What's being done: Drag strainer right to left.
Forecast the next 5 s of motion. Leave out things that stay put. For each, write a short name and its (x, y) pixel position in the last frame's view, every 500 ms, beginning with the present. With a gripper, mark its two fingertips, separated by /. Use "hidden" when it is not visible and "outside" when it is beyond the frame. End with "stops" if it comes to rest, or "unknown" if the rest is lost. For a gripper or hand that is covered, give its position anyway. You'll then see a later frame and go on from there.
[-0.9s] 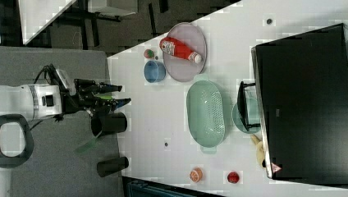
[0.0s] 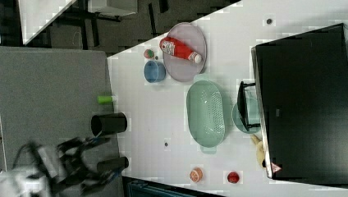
green oval strainer: (208, 114) (208, 114) (208, 114) (208, 114) (206, 113) (202, 113) (193, 117) (182, 121) (172, 124) (163, 123) (154, 122)
black robot gripper: (109, 138)/(121, 172) (168, 122)/(178, 147) (194, 112)/(201, 134) (206, 104)/(211, 125) (204, 104)/(209, 125) (199, 105)/(203, 125) (188, 109)/(191, 128) (178, 112)/(181, 130) (169, 114)/(173, 132) (161, 114)/(164, 132) (153, 112)/(156, 130)

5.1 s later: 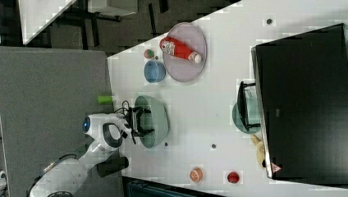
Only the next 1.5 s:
black robot gripper: (151, 112)/(154, 130) (147, 117)/(148, 135) (140, 124)/(141, 142) (107, 123)/(111, 144)

